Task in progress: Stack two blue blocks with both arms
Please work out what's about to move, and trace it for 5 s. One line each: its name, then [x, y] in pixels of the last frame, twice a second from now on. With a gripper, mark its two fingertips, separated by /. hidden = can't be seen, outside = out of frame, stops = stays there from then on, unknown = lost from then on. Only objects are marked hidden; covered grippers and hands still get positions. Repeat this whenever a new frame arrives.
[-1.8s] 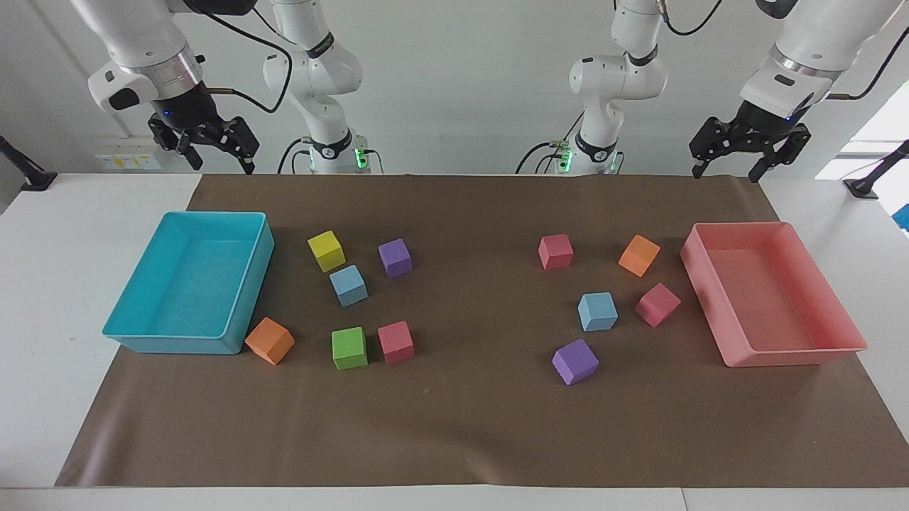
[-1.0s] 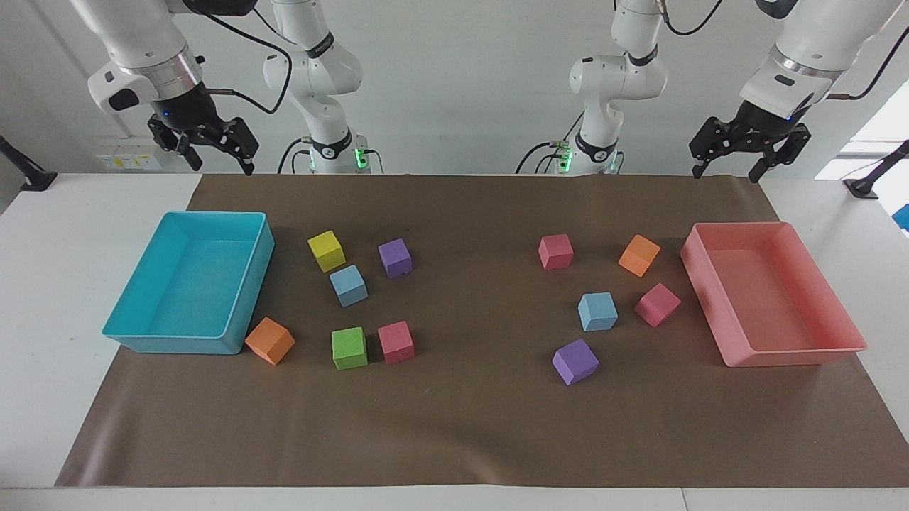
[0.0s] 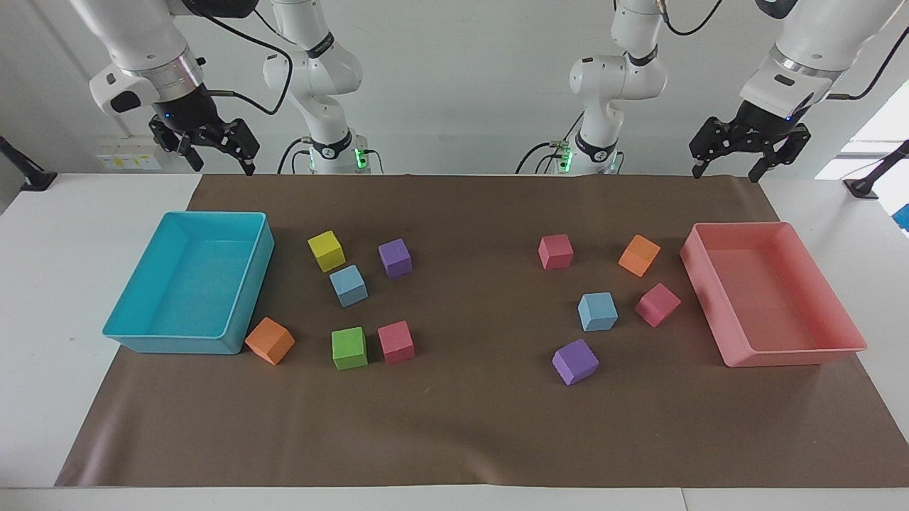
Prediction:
robot's right gripper: [201, 167]/[249, 172] [202, 168]/[250, 173] [219, 184]/[265, 188] [268, 231]/[313, 228] [295, 270]/[336, 254] [313, 288]/[349, 269] [328, 291]/[362, 273] [332, 296]/[365, 277] [338, 295]/[360, 283] [334, 291]/[358, 282] [335, 273]/[362, 269]

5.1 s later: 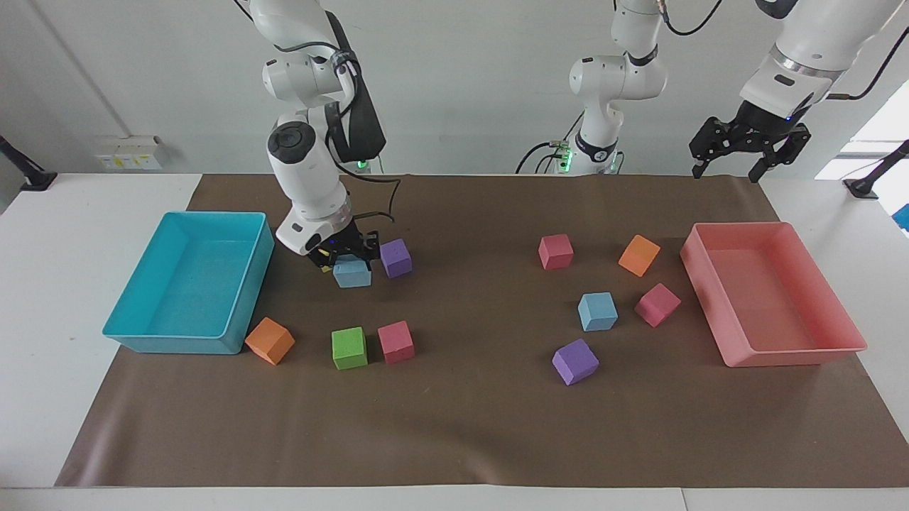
light blue block: [351, 270] [410, 267] [466, 281] stops
robot's left gripper: [700, 175]/[753, 178] [700, 175]/[753, 178] [700, 175]/[753, 178] [700, 175]/[753, 178] [698, 173]/[750, 176] [700, 178]/[753, 181] [695, 209]/[748, 212] [684, 260]/[734, 261] [623, 298]/[666, 298] [593, 312]/[633, 312] [580, 316]/[618, 316]
robot's right gripper: [340, 273]/[367, 269] [402, 270]/[428, 269] [454, 285]/[479, 284] [460, 290]/[485, 289] [459, 291]/[483, 289] [458, 292]/[482, 290] [450, 292]/[485, 290] [429, 290]/[469, 290] [352, 263]/[396, 264] [268, 228]/[313, 231] [216, 192]/[264, 198]

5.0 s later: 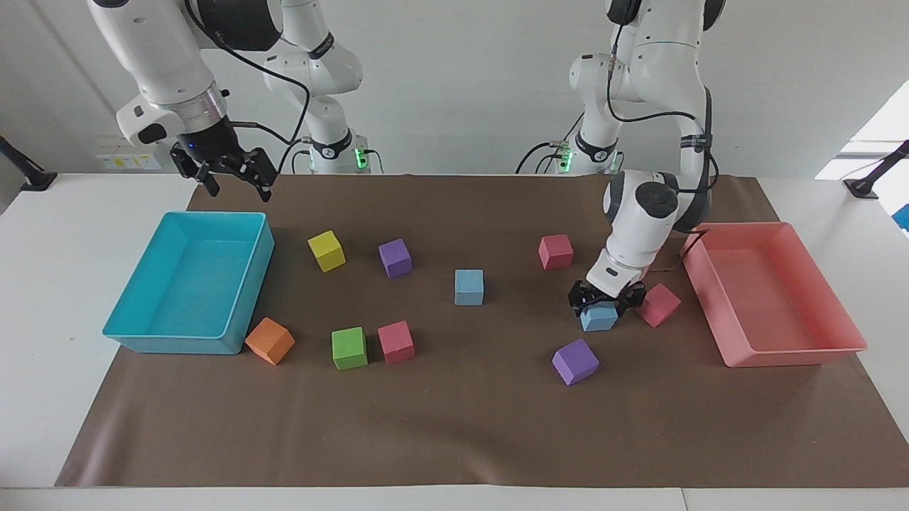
light blue block: [598, 311] [599, 311] [605, 315] [596, 303] [529, 284] [483, 268] [471, 269] stops
robot's left gripper: [580, 316]/[618, 316] [587, 319]/[611, 319] [592, 321]/[616, 320] [583, 308]/[610, 307] [514, 287]/[541, 288] [467, 270]/[492, 273] [457, 271]/[482, 273] [459, 275]/[484, 276] stops
robot's right gripper: [216, 192]/[264, 198] [201, 158]/[251, 163] [197, 153]/[247, 155] [195, 155]/[245, 158] stops

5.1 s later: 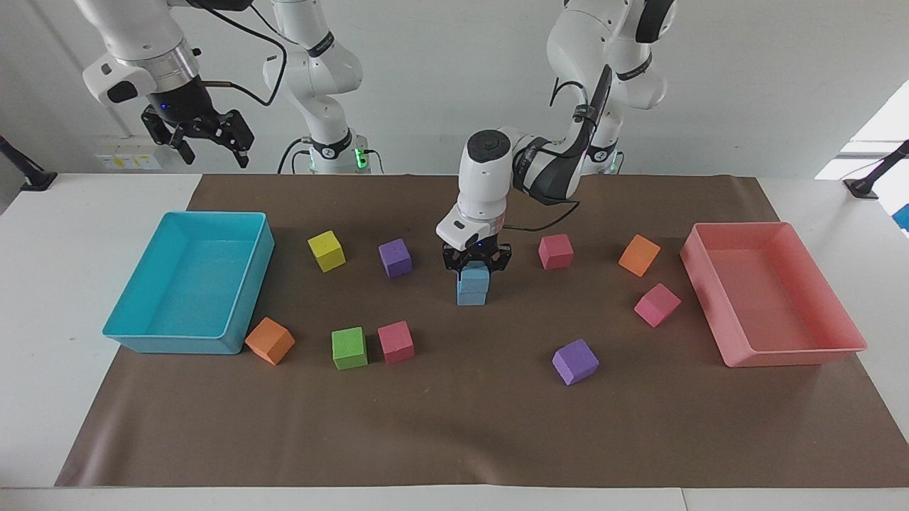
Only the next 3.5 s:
robot's left gripper: [461, 280]/[486, 280] [460, 277]/[484, 278] [459, 277]/[483, 278] [455, 277]/[490, 278] [463, 273]/[505, 274] [546, 251]/[591, 252] [634, 228]/[684, 232] [673, 205]/[725, 209]

